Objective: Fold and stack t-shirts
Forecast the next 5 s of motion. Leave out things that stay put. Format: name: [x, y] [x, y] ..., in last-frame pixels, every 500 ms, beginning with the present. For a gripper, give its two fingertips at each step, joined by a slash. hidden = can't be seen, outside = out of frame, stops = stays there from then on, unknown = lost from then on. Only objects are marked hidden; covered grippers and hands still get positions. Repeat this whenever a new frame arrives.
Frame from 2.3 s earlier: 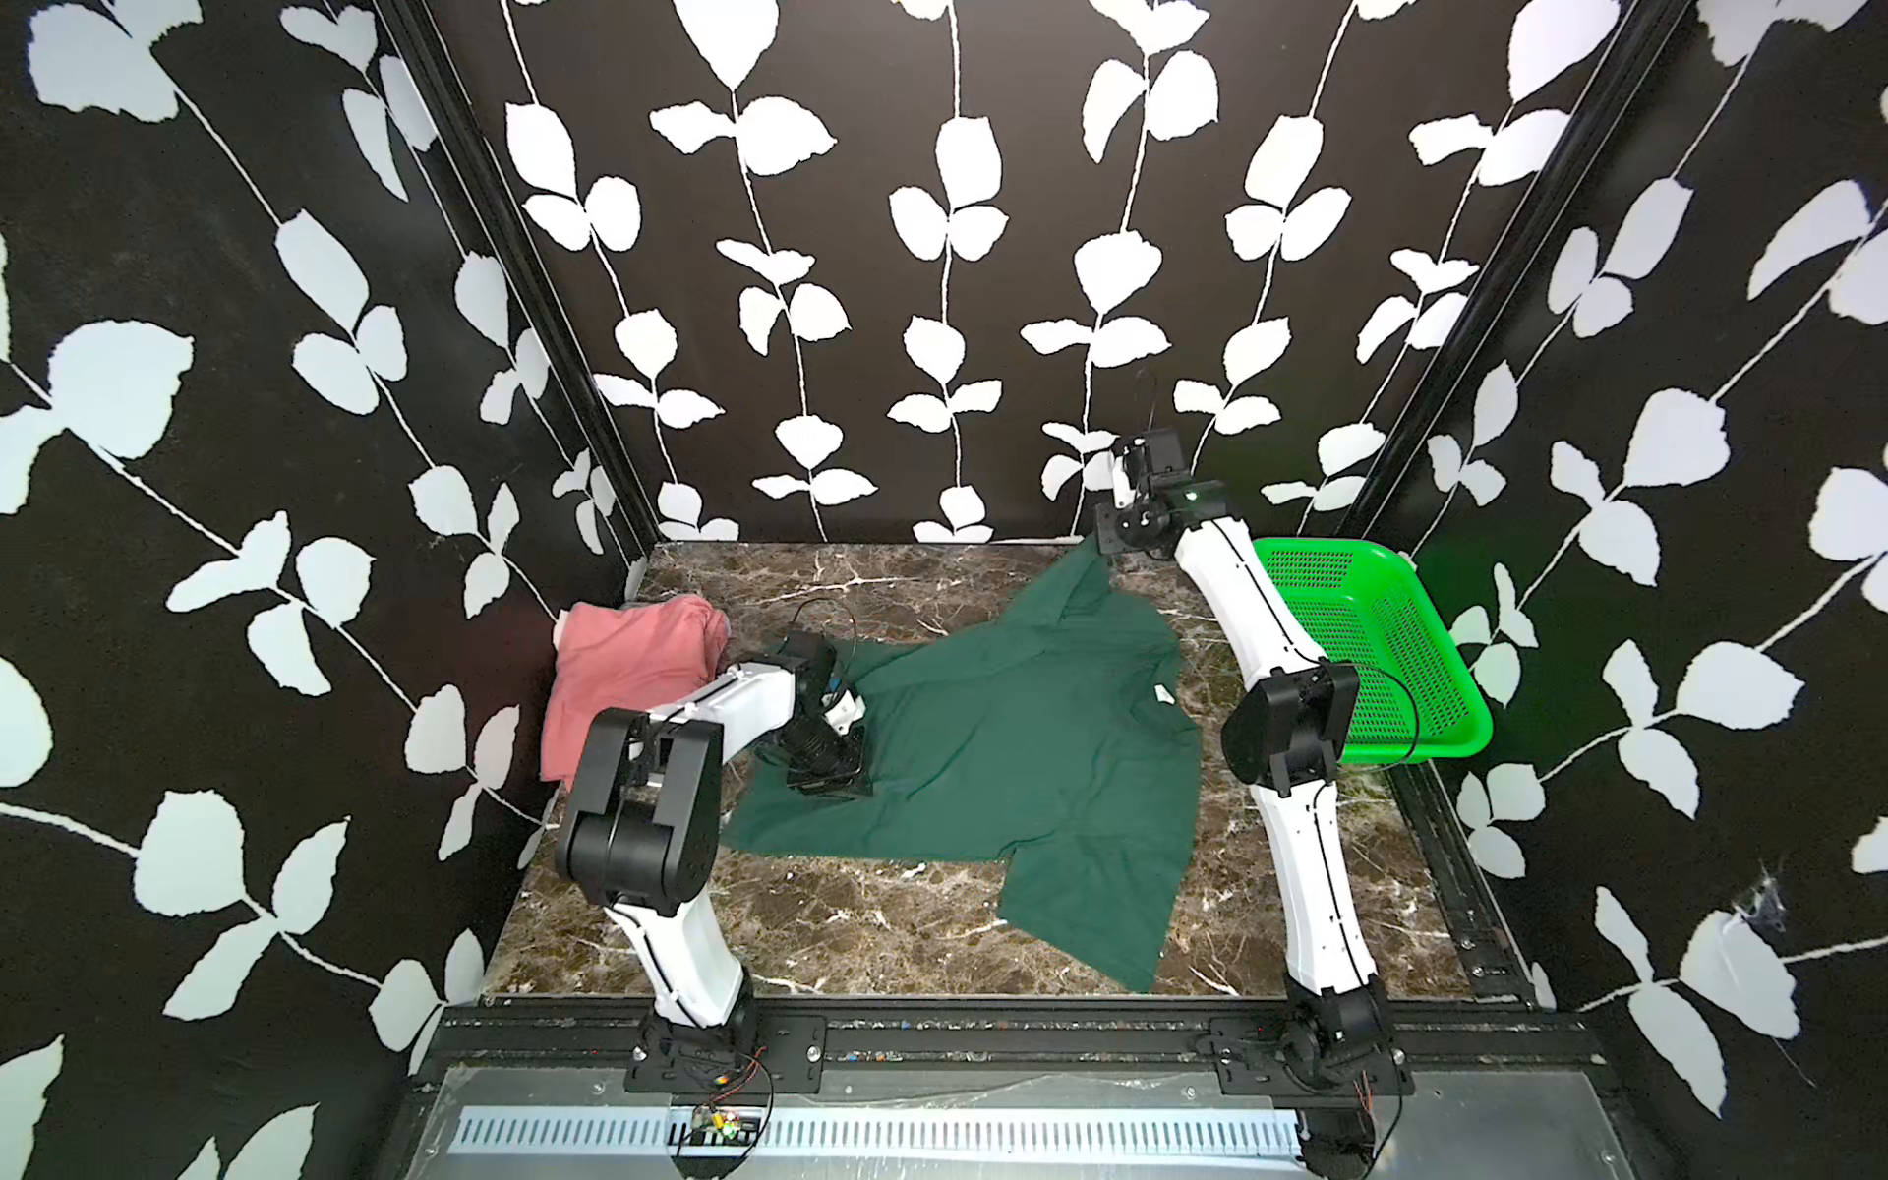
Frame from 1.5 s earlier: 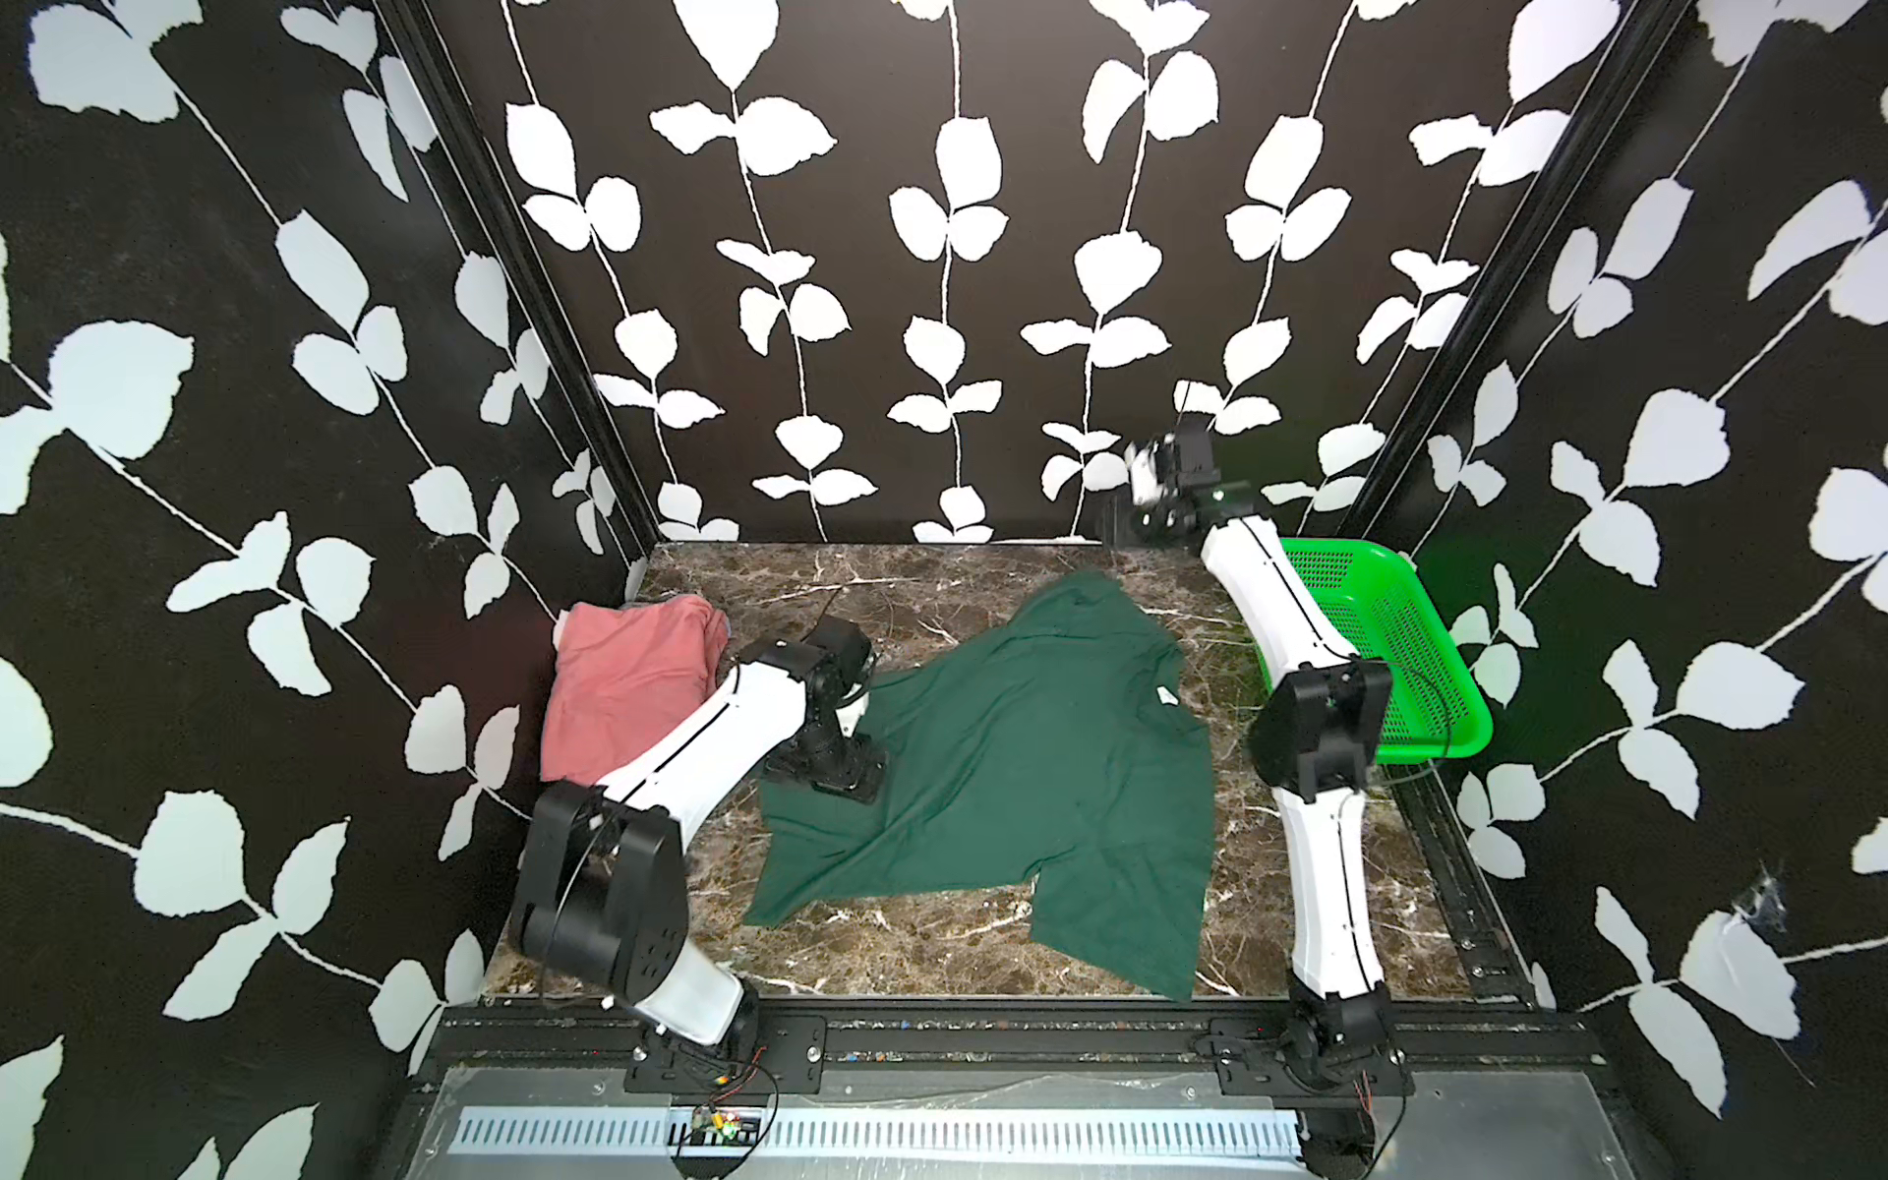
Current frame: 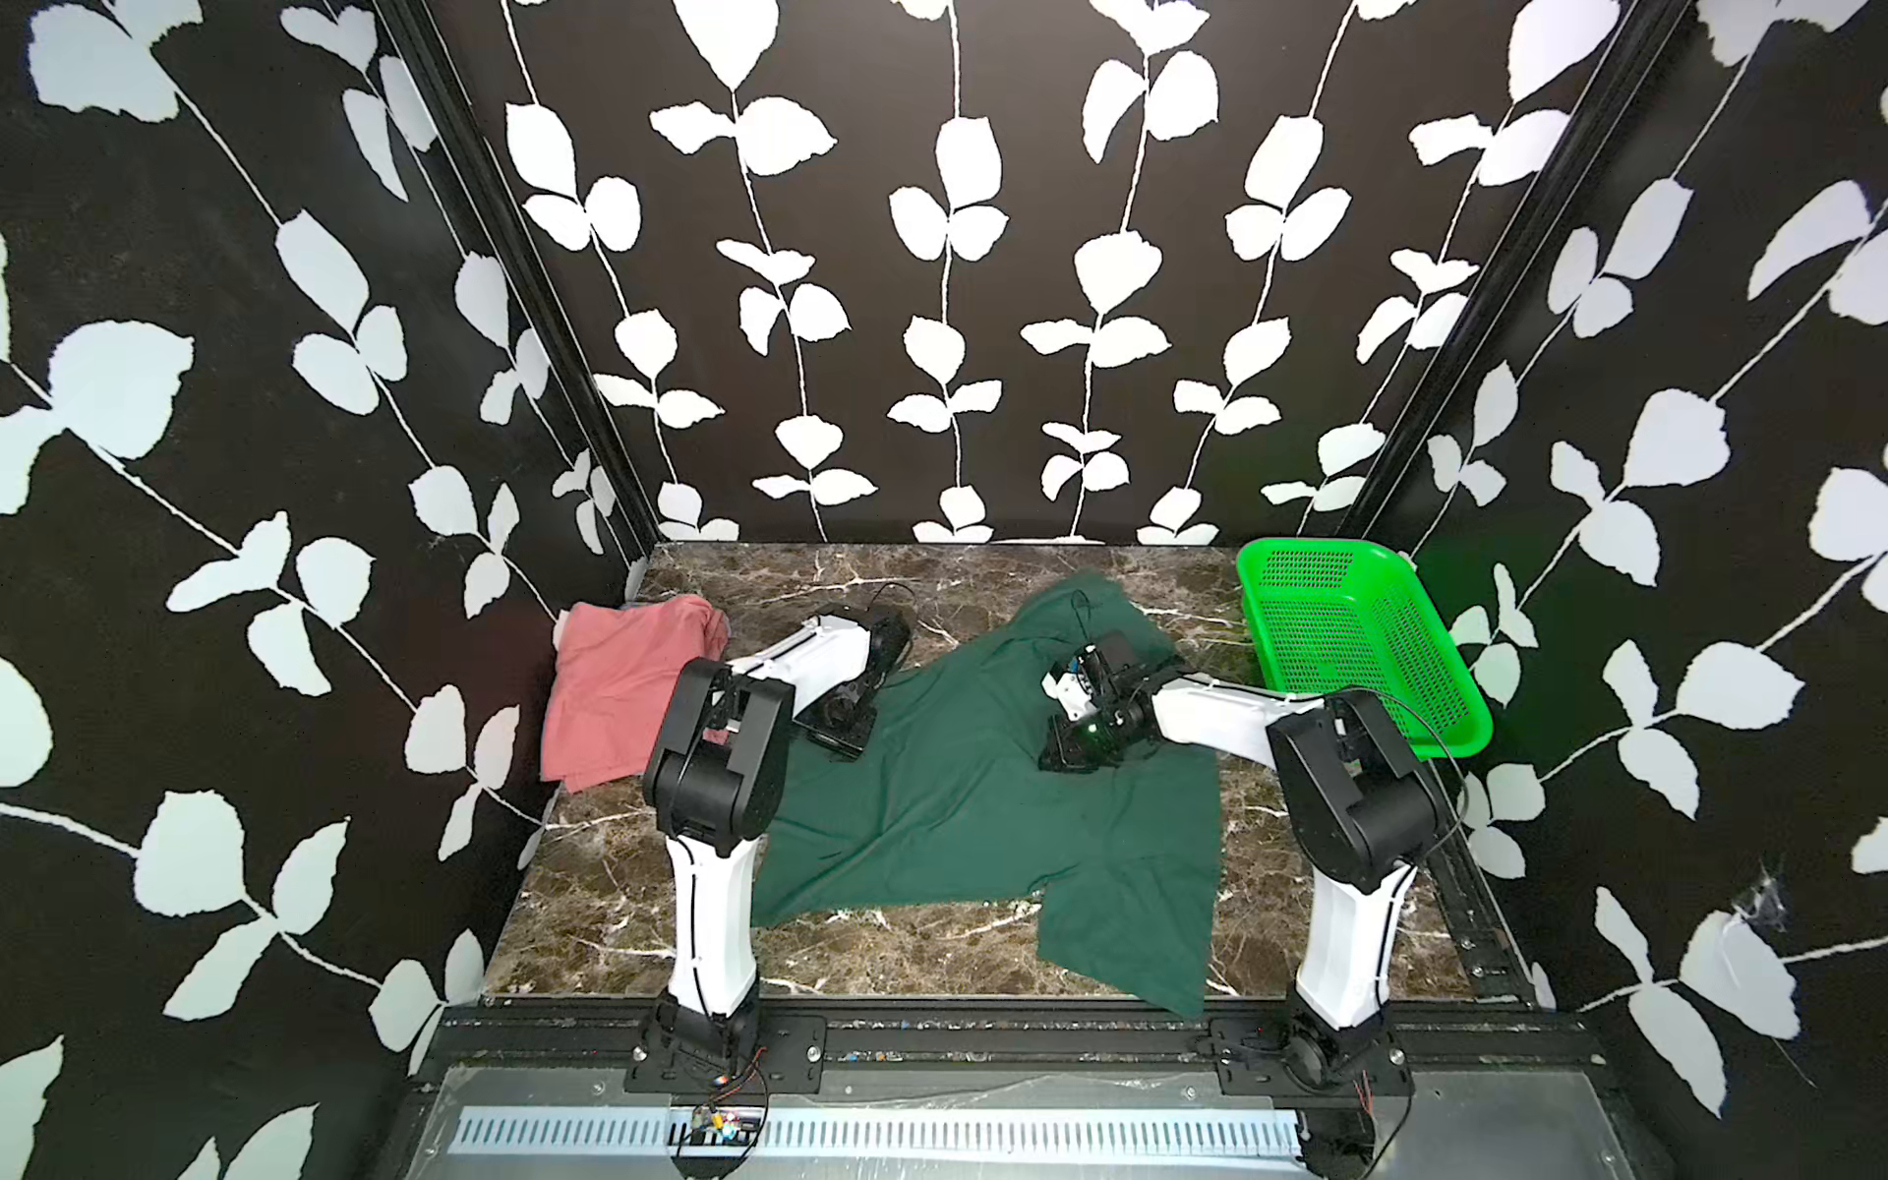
dark green t-shirt: [1021, 785] [1021, 785] [1021, 785] [1023, 811] [1022, 824] stops
left gripper: [823, 749]/[855, 758] [823, 761]/[855, 773] [814, 755]/[850, 764] [808, 721]/[842, 730] [804, 698]/[836, 707] [801, 693]/[829, 702] [792, 702]/[819, 711] stops
right gripper: [1041, 764]/[1059, 770] [1041, 764]/[1059, 770] [1041, 764]/[1059, 773] [1054, 781]/[1073, 789] [1070, 761]/[1099, 768] [1084, 689]/[1118, 696] [1085, 625]/[1117, 634] [1092, 630]/[1120, 635] stops

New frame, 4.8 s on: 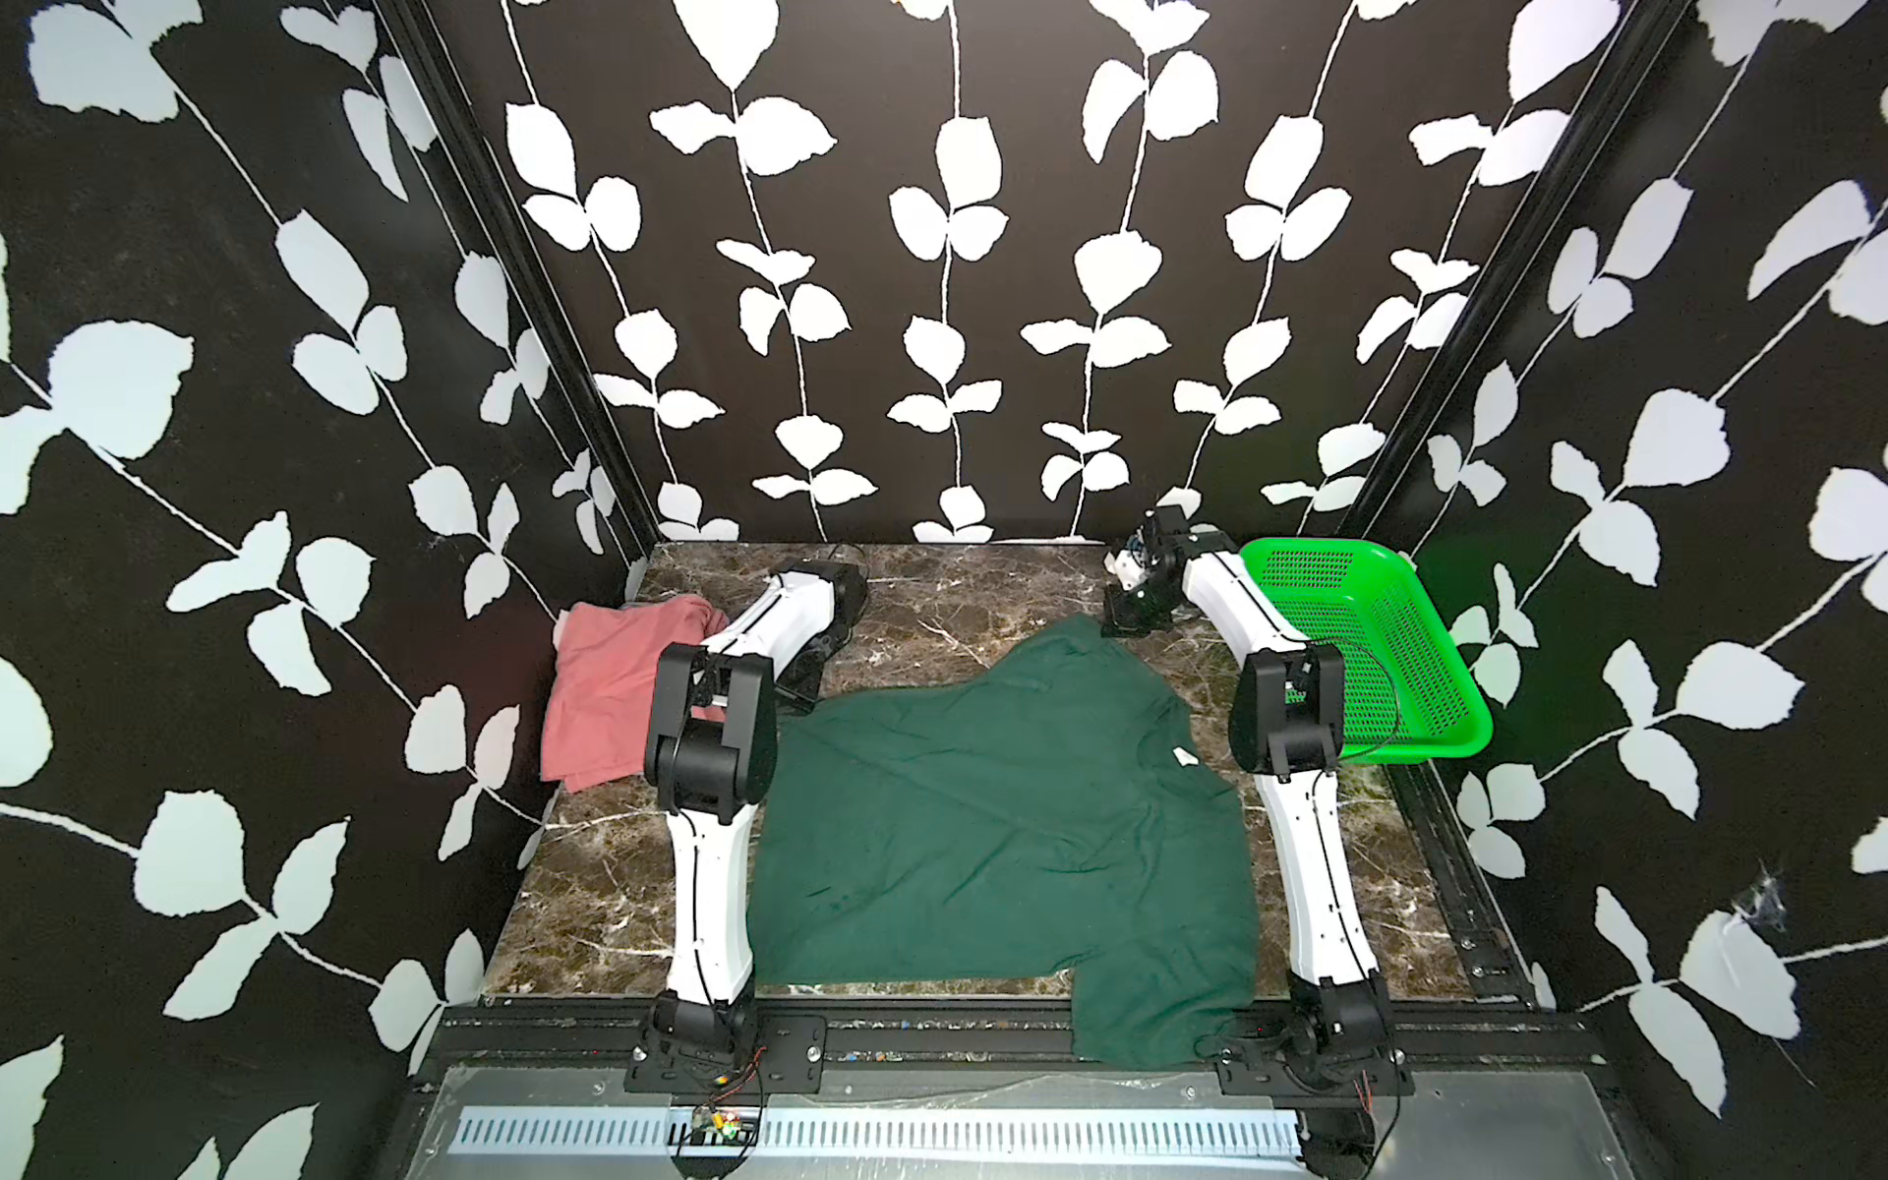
left gripper: [785, 705]/[811, 714] [785, 711]/[811, 717] [785, 717]/[814, 723] [785, 720]/[814, 729] [785, 720]/[817, 729] [780, 715]/[808, 724] [743, 707]/[775, 706] [777, 684]/[791, 674] [802, 655]/[811, 643] [819, 616]/[831, 604] [828, 624]/[847, 612]
right gripper: [1103, 631]/[1124, 634] [1097, 634]/[1118, 640] [1094, 634]/[1115, 640] [1094, 628]/[1109, 634] [1094, 626]/[1107, 632] [1087, 592]/[1099, 598] [1093, 603]/[1104, 609] [1168, 539]/[1177, 548] [1176, 539]/[1188, 548] [1169, 576]/[1181, 582] [1165, 584]/[1176, 590]

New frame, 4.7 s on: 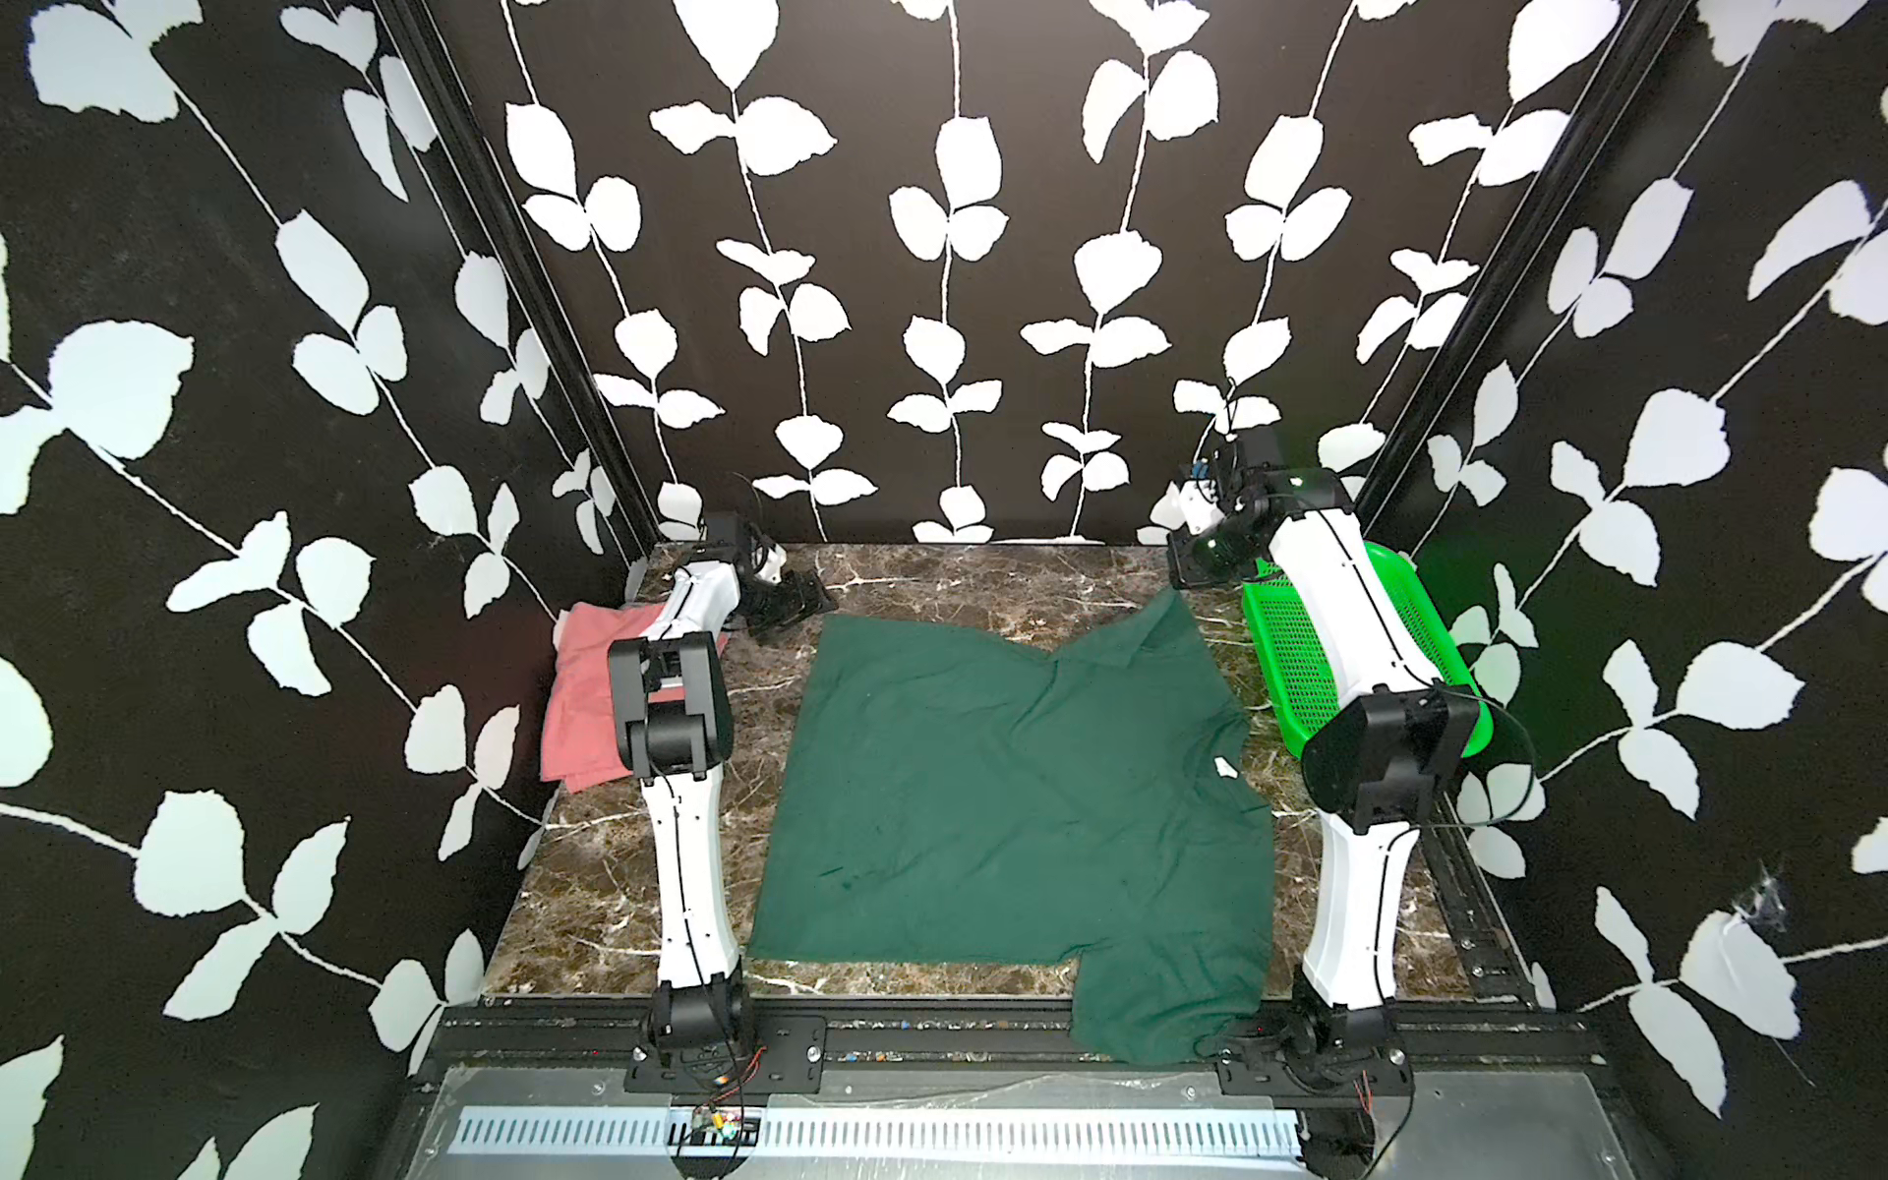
dark green t-shirt: [1027, 805] [1027, 805] [1027, 805] [1027, 805] [1027, 813] [1028, 826] [1029, 839] stops
left gripper: [823, 614]/[838, 602] [832, 631]/[853, 619] [828, 639]/[845, 627] [824, 646]/[838, 634] [818, 655]/[830, 643] [809, 665]/[821, 653] [800, 675]/[812, 663] [798, 682]/[810, 671] stops
right gripper: [1168, 584]/[1180, 590] [1162, 584]/[1174, 590] [1161, 584]/[1173, 591] [1160, 584]/[1172, 592] [1166, 615]/[1178, 624] [1177, 667]/[1188, 676] [1187, 720]/[1199, 728] [1194, 748]/[1207, 754] [1192, 730]/[1207, 736] [1197, 709]/[1212, 714] [1202, 704]/[1217, 710]

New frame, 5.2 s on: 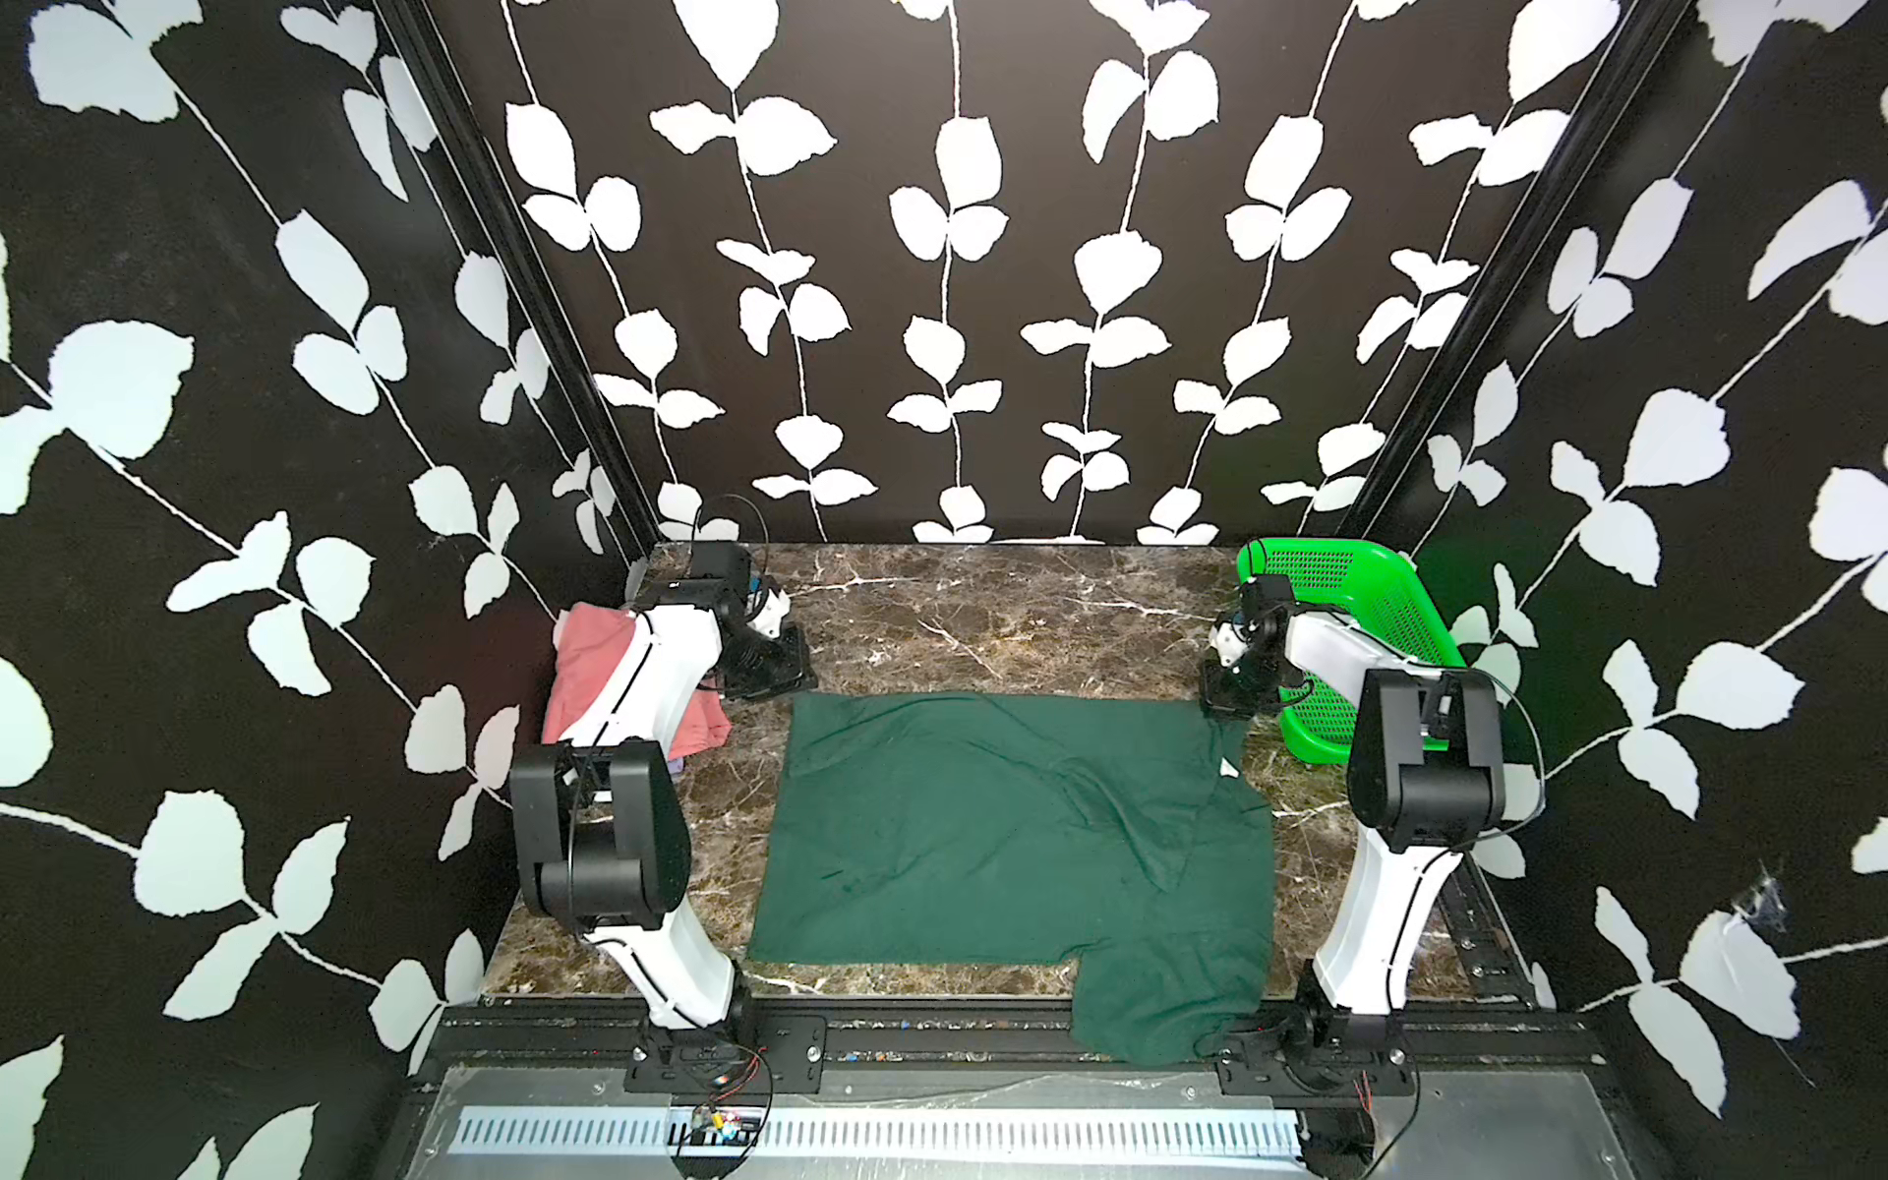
dark green t-shirt: [1030, 844] [1044, 829] [1047, 829] [1047, 829] [1038, 809] [1016, 760] [1009, 743] [1009, 743] [1015, 720] stops
left gripper: [808, 690]/[820, 678] [811, 690]/[823, 678] [808, 699]/[820, 687] [832, 714]/[864, 705] [825, 701]/[860, 700] [795, 678]/[828, 673] [802, 727]/[839, 719] [829, 765]/[869, 766] [826, 723]/[855, 732] stops
right gripper: [1204, 708]/[1218, 714] [1218, 652]/[1233, 658] [1204, 661]/[1224, 664] [1142, 726]/[1177, 729] [1124, 723]/[1159, 725] [1086, 663]/[1122, 664] [1088, 643]/[1123, 643] [1098, 671]/[1136, 667] [1103, 699]/[1142, 693] [1120, 712]/[1160, 705] [1136, 740]/[1177, 729]

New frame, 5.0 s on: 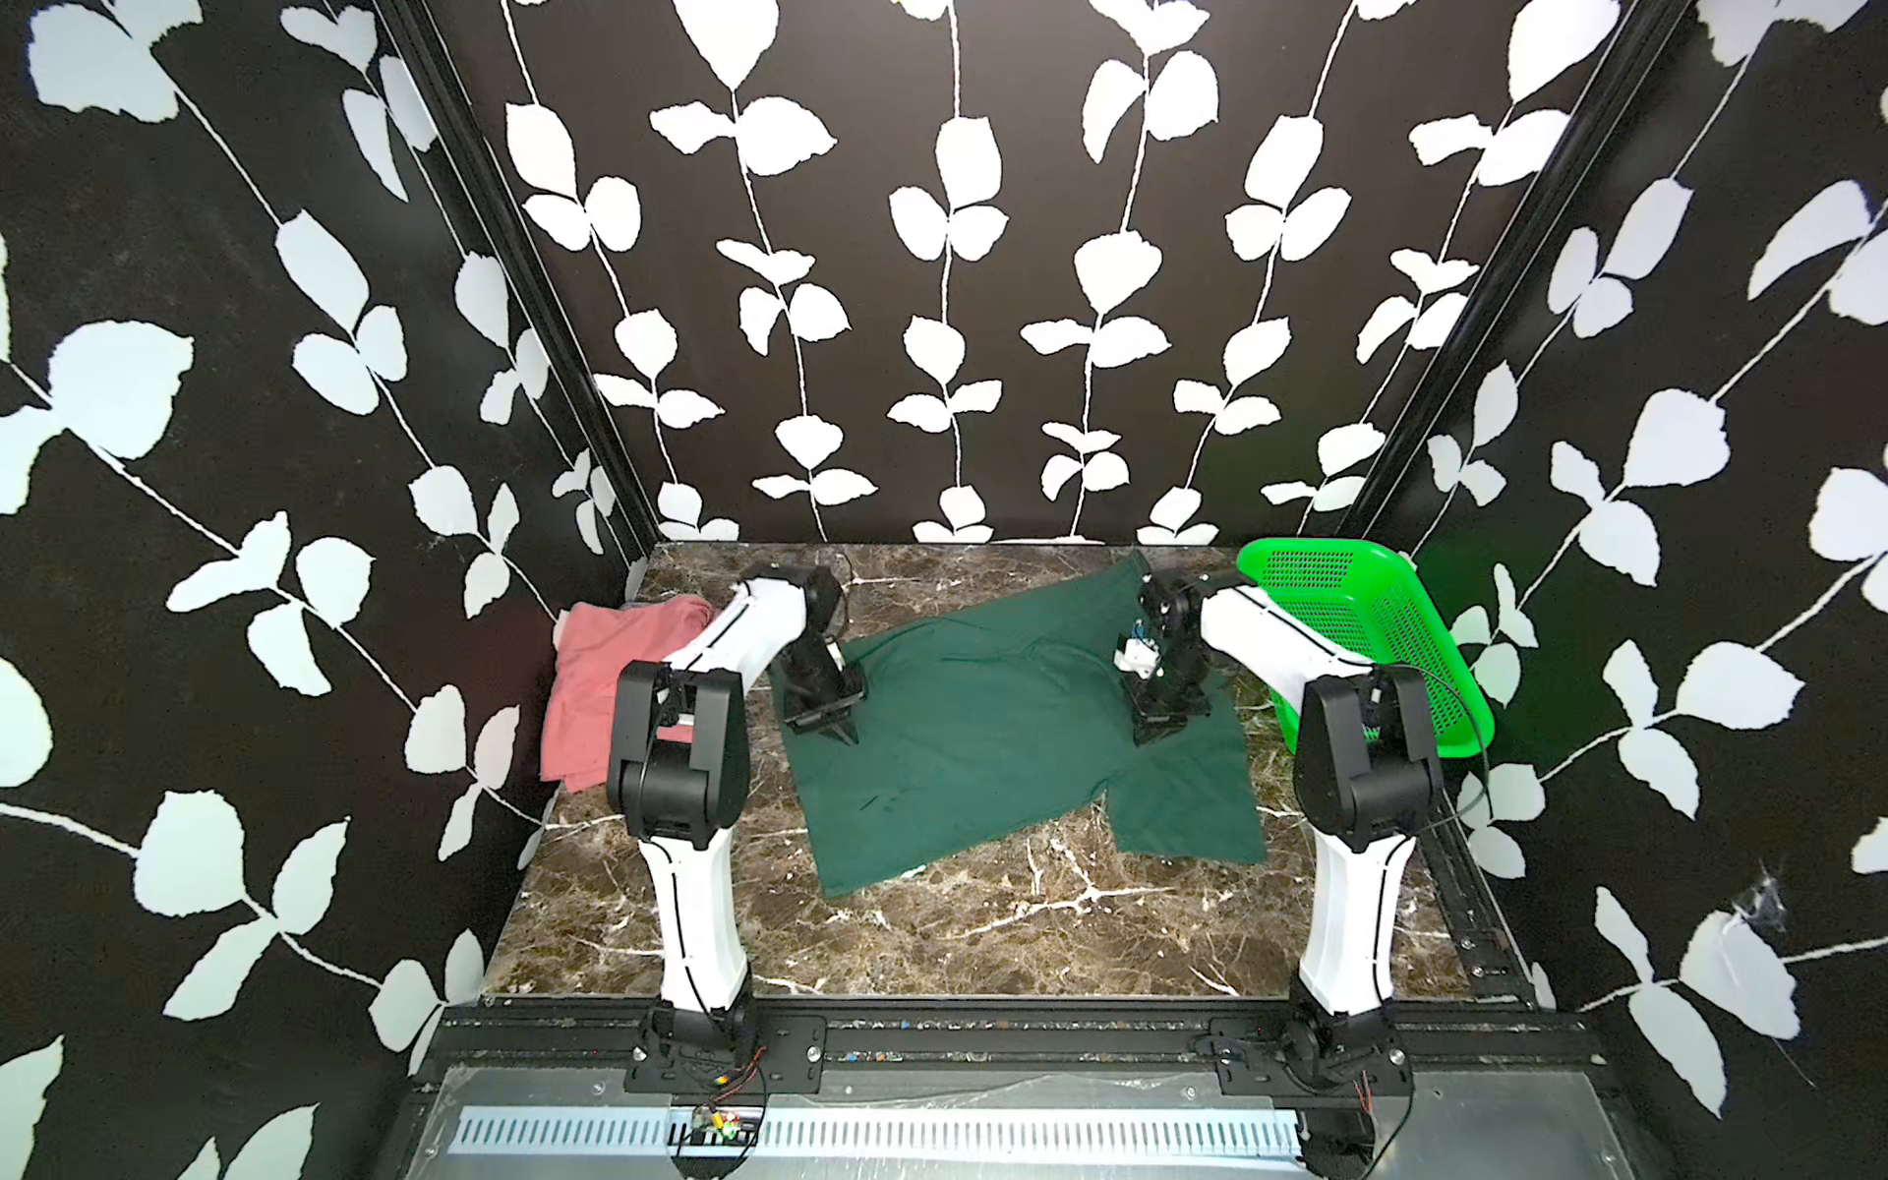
dark green t-shirt: [1015, 720] [1009, 720] [968, 684] stops
left gripper: [817, 735]/[858, 740] [835, 776]/[870, 794] [776, 735]/[811, 743] [773, 779]/[831, 758] [765, 797]/[819, 761] [752, 811]/[795, 772] [751, 808]/[787, 768] [759, 801]/[783, 776] [761, 797]/[779, 781] [761, 787]/[779, 772] [764, 776]/[779, 764]
right gripper: [1136, 740]/[1177, 729] [1109, 723]/[1145, 711] [1068, 687]/[1106, 681] [1090, 768]/[1141, 772] [1102, 793]/[1153, 804] [1127, 796]/[1174, 813] [1144, 812]/[1186, 832] [1140, 817]/[1165, 828] [1155, 812]/[1171, 821] [1173, 778]/[1188, 787] [1153, 676]/[1168, 681]

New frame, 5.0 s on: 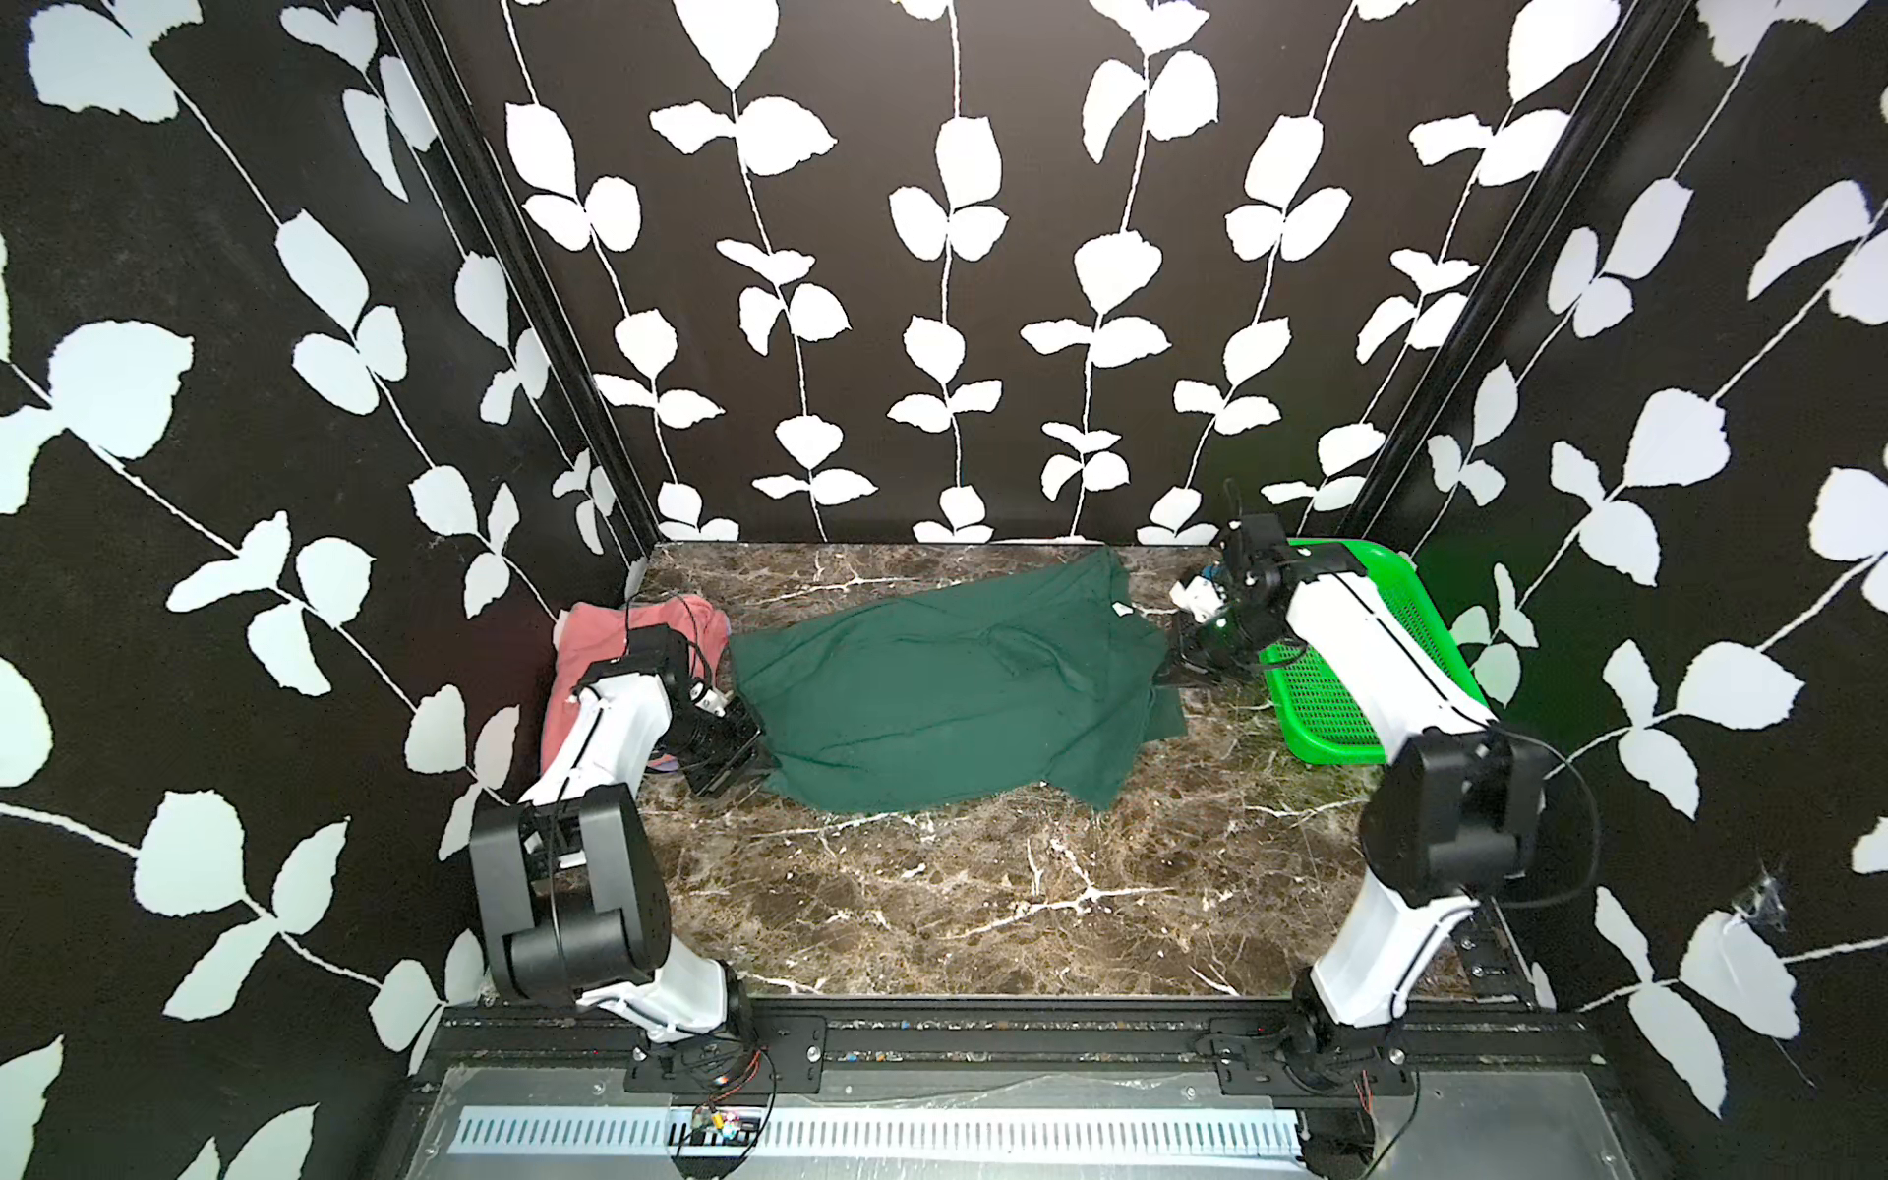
dark green t-shirt: [962, 690] [950, 671] [950, 664] [949, 664] [945, 666] [941, 667] [936, 667] [935, 665] [943, 659] [935, 663] [920, 670]
left gripper: [764, 776]/[779, 764] [766, 755]/[781, 743] [748, 743]/[763, 729] [745, 758]/[764, 728] [752, 773]/[779, 726] [754, 787]/[786, 741] [751, 800]/[789, 767] [749, 796]/[788, 772] [749, 741]/[778, 714] [762, 773]/[790, 745] [785, 823]/[805, 782]
right gripper: [1153, 676]/[1168, 681] [1122, 596]/[1137, 602] [1114, 587]/[1133, 595] [1106, 567]/[1134, 585] [1089, 642]/[1125, 662] [1080, 672]/[1120, 692] stops

